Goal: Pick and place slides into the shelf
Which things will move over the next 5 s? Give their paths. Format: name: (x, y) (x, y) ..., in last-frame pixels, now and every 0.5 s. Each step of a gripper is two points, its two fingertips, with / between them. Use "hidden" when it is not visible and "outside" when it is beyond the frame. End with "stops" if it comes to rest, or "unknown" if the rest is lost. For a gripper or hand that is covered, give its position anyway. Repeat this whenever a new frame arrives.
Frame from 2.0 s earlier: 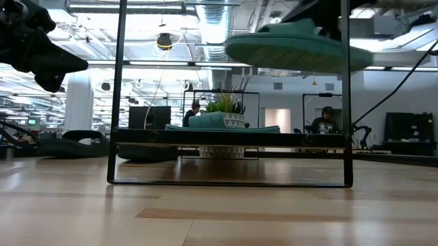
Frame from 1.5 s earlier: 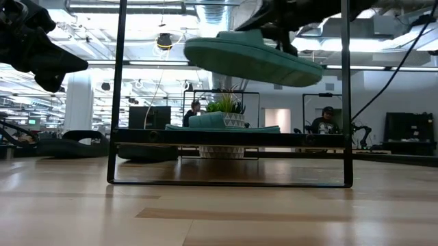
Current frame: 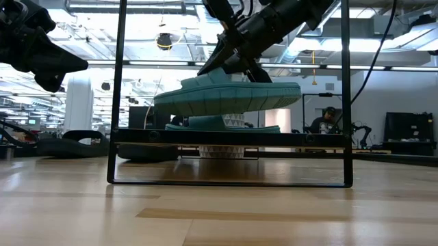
green slide sandal: (227, 95) (223, 96) (228, 112) (229, 113) (226, 115) (214, 123) stops
robot's right gripper: (203, 75)/(203, 75) (201, 75)/(201, 75) (206, 89)/(206, 89) (208, 92)/(208, 92) (207, 90)/(207, 90) (192, 108)/(192, 108) (198, 114)/(198, 114) (198, 113)/(200, 116) (195, 110)/(205, 122) (207, 103)/(217, 115) (206, 102)/(217, 116)

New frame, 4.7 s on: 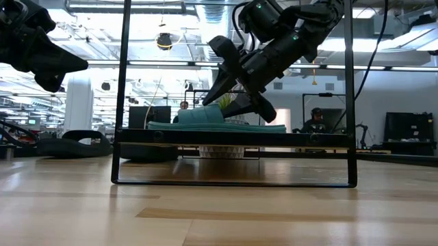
robot's left gripper: (87, 67)/(87, 67) (87, 67)/(87, 67) (87, 67)/(87, 67) (87, 67)/(87, 67) (88, 64)/(88, 64) (88, 74)/(88, 74) (105, 75)/(105, 75) (93, 99)/(93, 99) (108, 99)/(110, 100) (102, 104)/(109, 104) (106, 107)/(115, 104)
robot's right gripper: (206, 102)/(216, 115) (210, 92)/(220, 107) (233, 39)/(242, 53) outside/(271, 7) outside/(270, 1) (272, 8)/(278, 15) (281, 15)/(286, 21) (299, 39)/(303, 40) (309, 47)/(314, 47) (323, 41)/(330, 40) (326, 28)/(336, 29)

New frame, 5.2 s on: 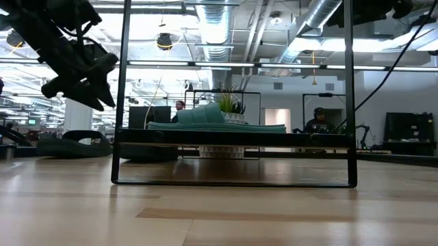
robot's left gripper: (104, 108)/(113, 105) (104, 107)/(112, 106) (112, 121)/(120, 121) (111, 121)/(115, 124) (120, 117)/(130, 115) (114, 129)/(126, 123) (105, 111)/(116, 103) (81, 113)/(93, 105) (85, 120)/(97, 113) (87, 130)/(100, 123) (90, 133)/(102, 127)
robot's right gripper: (328, 25)/(339, 26) (332, 19)/(341, 21) (340, 14)/(349, 19) (346, 19)/(355, 25) (348, 20)/(357, 27) (348, 20)/(356, 27) (349, 22)/(357, 28) (350, 24)/(359, 29) (353, 23)/(361, 28) (361, 22)/(367, 28) (361, 16)/(366, 23)

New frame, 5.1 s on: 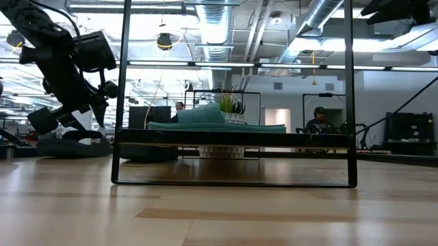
black slide sandal: (75, 146) (78, 145) (84, 148) (90, 145) (84, 137) (81, 120) (87, 96) (105, 74) (128, 64) (152, 54) (172, 49)
robot's left gripper: (89, 133)/(101, 126) (87, 131)/(98, 125) (99, 143)/(99, 142) (105, 131)/(105, 131) (100, 124)/(100, 124) (102, 107)/(102, 107) (104, 83)/(104, 83) (113, 55)/(113, 55) (129, 47)/(129, 47) (159, 28)/(159, 28) (180, 22)/(180, 22)

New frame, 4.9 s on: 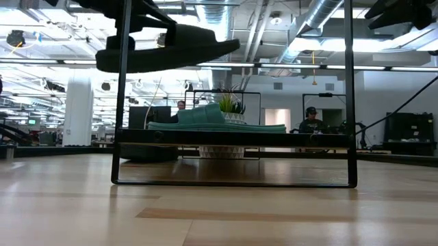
black slide sandal: (168, 51) (186, 41) (204, 34) (219, 49) (224, 77) (223, 96) (222, 115) (223, 117) stops
robot's left gripper: (175, 25)/(175, 25) (199, 10)/(199, 10) (201, 2)/(201, 2) (221, 10)/(221, 10) (219, 44)/(219, 44) (218, 60)/(218, 60) (226, 82)/(226, 82) (223, 91)/(223, 91) (222, 96)/(225, 91) (218, 92)/(227, 71) (197, 68)/(205, 46)

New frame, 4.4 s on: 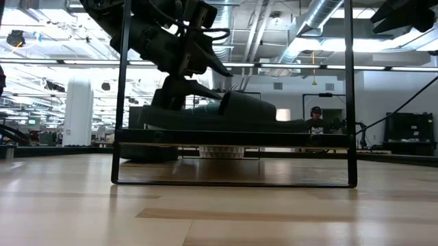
robot's left gripper: (220, 94)/(229, 76) (203, 77)/(211, 55) (143, 79)/(150, 71) (127, 93)/(129, 95) (130, 97)/(126, 105) (135, 114)/(133, 122) (143, 118)/(142, 125) (143, 127)/(139, 133) (145, 134)/(142, 141) (144, 133)/(143, 138) (127, 137)/(127, 137)

